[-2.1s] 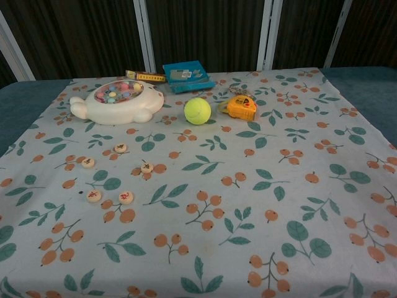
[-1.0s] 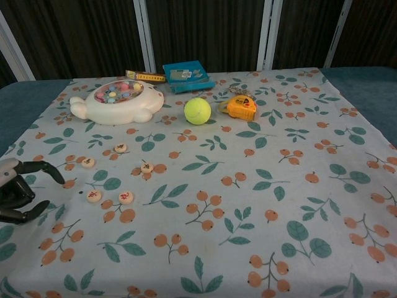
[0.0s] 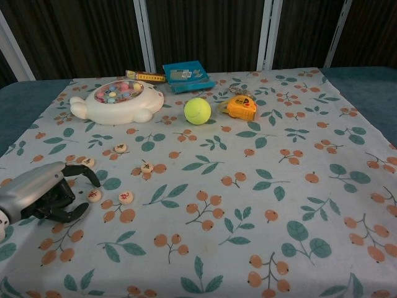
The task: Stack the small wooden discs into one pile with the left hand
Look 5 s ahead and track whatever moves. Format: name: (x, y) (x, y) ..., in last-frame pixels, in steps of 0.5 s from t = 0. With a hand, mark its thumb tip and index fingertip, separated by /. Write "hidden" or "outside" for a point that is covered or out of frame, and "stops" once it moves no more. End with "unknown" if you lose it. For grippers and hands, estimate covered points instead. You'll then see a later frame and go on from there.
wooden disc with red character: (94, 196) (94, 196) (92, 190) (80, 157) (83, 155) (86, 158) stops
five-fingered robot hand: (88, 204)/(99, 186) (91, 204)/(101, 191) (91, 197)/(99, 185) (80, 163)/(85, 152) (83, 160)/(88, 150) (86, 163)/(91, 153) (87, 163)/(93, 153) (92, 159)/(99, 146) (110, 145)/(115, 132) (123, 150)/(127, 139) (121, 153)/(123, 142)

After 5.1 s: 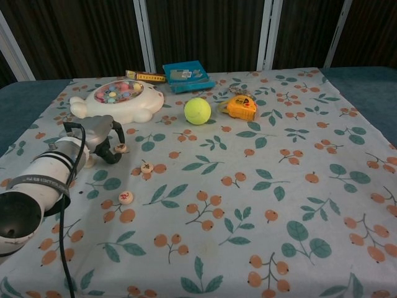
wooden disc with black character: (120, 148) (120, 148) (124, 139) (96, 137) (82, 153) (85, 154) stops
five-fingered robot hand: (120, 154)/(123, 143) (119, 153)/(120, 143) (122, 145)/(123, 134) (93, 143)/(96, 131) (79, 158)/(82, 147) (81, 160)/(84, 149) (83, 160)/(87, 149) (89, 163)/(96, 151) (103, 182)/(113, 168) (116, 205)/(126, 188) (119, 206)/(129, 188)

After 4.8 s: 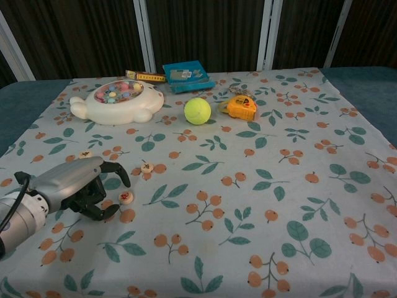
wooden disc with red character: (126, 197) (126, 197) (126, 198) (120, 188) (109, 158) (83, 137) (81, 148) (83, 151) (84, 151) (84, 151) hidden
five-fingered robot hand: (118, 206)/(129, 187) (120, 206)/(129, 191) (122, 206)/(131, 192) (119, 195)/(125, 182) (109, 165)/(115, 153) (84, 142)/(87, 132) (81, 154)/(84, 143) (83, 156)/(86, 146) (84, 156)/(88, 146) (85, 154)/(92, 137) (117, 167)/(126, 148)

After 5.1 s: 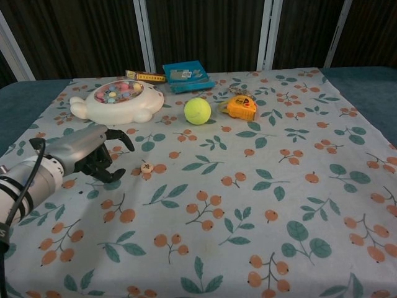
wooden disc with black character: (147, 168) (147, 168) (147, 168) (146, 169) (131, 156) (92, 125) (85, 144) (82, 145) (85, 148) stops
five-fingered robot hand: (125, 170)/(133, 151) (139, 175)/(145, 158) (146, 175)/(151, 162) (146, 175)/(149, 164) (131, 161)/(134, 151) (92, 130)/(96, 120) (84, 149)/(88, 139) (81, 150)/(85, 140) (83, 149)/(90, 137) (81, 129)/(92, 105) outside

